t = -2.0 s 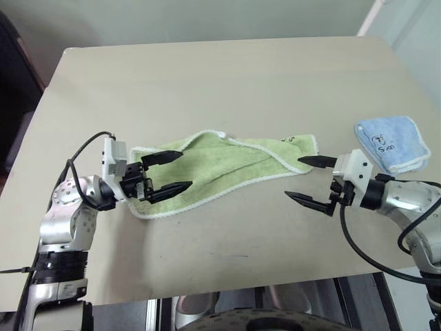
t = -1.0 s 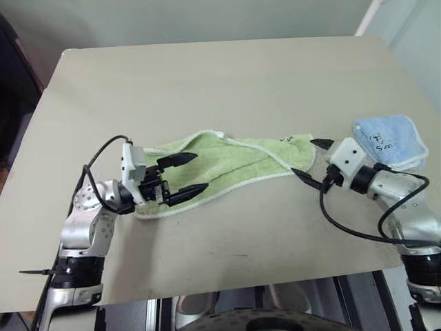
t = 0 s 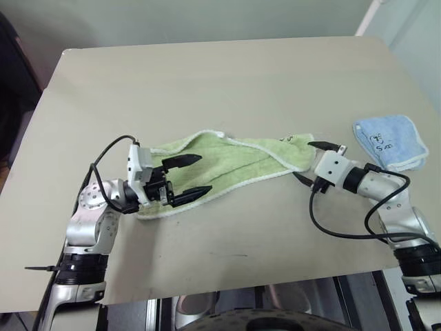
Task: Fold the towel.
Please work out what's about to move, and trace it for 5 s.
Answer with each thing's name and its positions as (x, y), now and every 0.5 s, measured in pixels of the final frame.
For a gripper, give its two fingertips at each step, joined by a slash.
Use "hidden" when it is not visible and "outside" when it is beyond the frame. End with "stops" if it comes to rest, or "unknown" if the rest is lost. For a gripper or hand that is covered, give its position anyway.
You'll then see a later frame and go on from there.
green towel: (214, 169) (214, 168) (214, 168) (214, 167) (218, 165) (232, 154) (246, 140) (249, 136) (249, 138) (247, 116) (249, 71)
left gripper: (203, 157)/(213, 187) (202, 159)/(212, 188) (202, 159)/(212, 190) (201, 157)/(211, 188) (188, 146)/(201, 176) (157, 136)/(172, 165) (147, 134)/(161, 160) (165, 139)/(175, 162) (166, 141)/(172, 147) (145, 98)/(147, 101) (135, 28)/(139, 32)
right gripper: (307, 143)/(292, 172) (306, 142)/(293, 168) (304, 142)/(294, 164) (300, 145)/(296, 157) (305, 138)/(305, 143) (322, 93)/(320, 100) (337, 45)/(333, 54) (337, 38)/(333, 47) (336, 43)/(333, 52) (369, 37)/(365, 45) (380, 9)/(376, 16)

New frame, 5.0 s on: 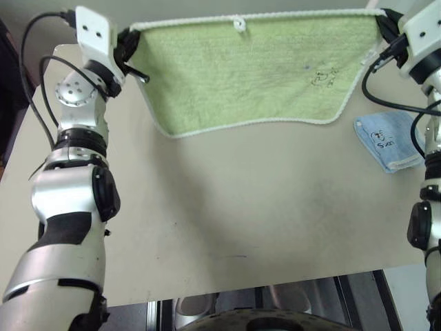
green towel: (249, 71) (248, 47) (243, 87) (236, 133) (230, 166) (224, 186) (223, 177) (226, 174) (229, 170) stops
left gripper: (135, 28)/(139, 32) (125, 9)/(130, 10) (132, 59)/(137, 62) (135, 119)/(139, 122) (128, 172)/(132, 175) (113, 201)/(116, 204) (123, 176)/(126, 179) (132, 156)/(136, 159) (144, 148)/(148, 152) (147, 141)/(153, 148) (149, 139)/(158, 150)
right gripper: (380, 9)/(376, 16) (379, 10)/(376, 11) (367, 60)/(363, 67) (349, 125)/(343, 131) (338, 187)/(334, 192) (338, 215)/(334, 220) (342, 184)/(339, 189) (338, 157)/(336, 161) (334, 154)/(331, 158) (328, 148)/(321, 157) (320, 144)/(308, 161)

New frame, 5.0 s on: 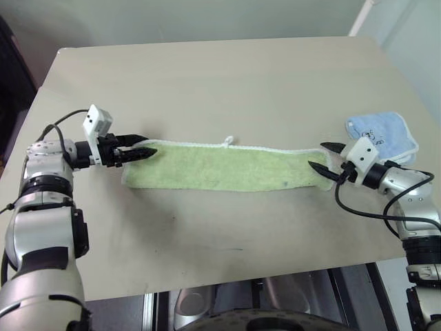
green towel: (228, 168) (229, 168) (229, 168) (232, 169) (232, 169) (234, 170) (236, 170) (238, 170) (244, 168) (227, 169) (219, 168)
left gripper: (149, 139)/(158, 150) (164, 138)/(171, 158) (178, 137)/(185, 165) (200, 152)/(203, 182) (215, 163)/(216, 195) (219, 165)/(219, 197) (218, 165)/(218, 197) (219, 162)/(220, 193) (218, 156)/(220, 187) (213, 155)/(214, 185) (211, 154)/(212, 185)
right gripper: (320, 144)/(308, 161) (319, 155)/(314, 167) (319, 166)/(321, 173) (318, 172)/(320, 184) (316, 169)/(317, 190) (318, 178)/(320, 190) (327, 178)/(329, 192) (334, 180)/(338, 192) (333, 154)/(336, 158) (286, 157)/(288, 160) (253, 171)/(256, 173)

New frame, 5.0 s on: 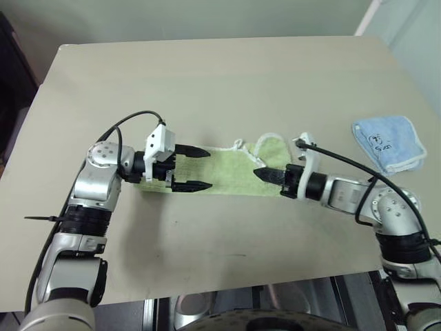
green towel: (219, 168) (214, 168) (214, 168) (214, 169) (214, 169) (210, 170) (210, 171) (209, 170) (207, 170) (205, 170) (201, 170)
left gripper: (211, 154)/(212, 185) (212, 154)/(213, 185) (214, 150)/(218, 180) (225, 136)/(230, 162) (245, 159)/(245, 161) (246, 183)/(246, 185) (235, 174)/(235, 179) (223, 155)/(224, 163) (156, 140)/(167, 152) (138, 167)/(131, 174) (125, 177)/(112, 190)
right gripper: (253, 171)/(256, 173) (245, 179)/(247, 181) (242, 170)/(246, 173) (258, 130)/(269, 128) (277, 132)/(278, 135) (264, 149)/(264, 152) (264, 145)/(264, 148) (266, 137)/(265, 140) (258, 142)/(244, 167) (249, 156)/(240, 186) (246, 150)/(237, 181)

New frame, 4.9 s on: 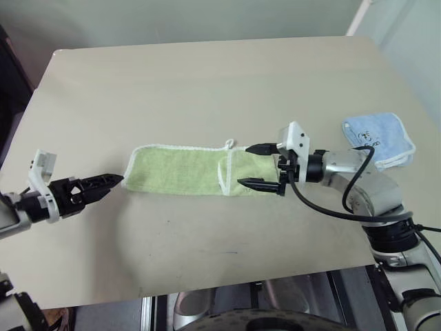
green towel: (201, 170) (199, 170) (202, 169) (205, 168) (203, 168) (214, 166) (227, 165) (236, 167) (244, 169) (248, 169) (250, 170)
left gripper: (124, 177)/(111, 190) (126, 176)/(114, 190) (134, 174)/(122, 189) (141, 173)/(133, 186) (144, 174)/(139, 181) (173, 162)/(170, 166) (209, 152)/(207, 154) (234, 162)/(233, 164) (260, 172)/(258, 173) (272, 174)/(271, 176) (280, 177)/(278, 179)
right gripper: (245, 150)/(237, 181) (248, 151)/(239, 181) (249, 149)/(238, 178) (252, 144)/(239, 172) (252, 142)/(239, 168) (263, 131)/(245, 155) (274, 120)/(254, 143) (282, 120)/(260, 141) (291, 119)/(266, 140) (294, 121)/(269, 141) (297, 122)/(271, 141)

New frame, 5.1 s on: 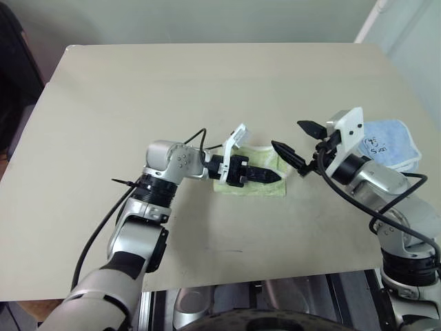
green towel: (250, 170) (253, 171) (255, 172) (255, 172) (256, 174) (255, 172) (255, 174) (257, 174) (262, 174) (266, 173) (271, 170)
left gripper: (282, 178)/(280, 179) (272, 170)/(270, 172) (258, 161)/(257, 163) (256, 161)/(256, 163) (256, 181)/(256, 183) (253, 154)/(254, 161) (211, 130)/(206, 128) (214, 163)/(204, 172) (235, 170)/(224, 181) (252, 170)/(242, 181) (258, 168)/(251, 175)
right gripper: (297, 122)/(271, 141) (285, 130)/(268, 144) (270, 141)/(264, 148) (265, 155)/(265, 158) (271, 162)/(270, 164) (279, 143)/(279, 146) (291, 139)/(272, 154) (284, 145)/(264, 162) (287, 149)/(268, 170) (288, 156)/(271, 183) (292, 159)/(276, 187)

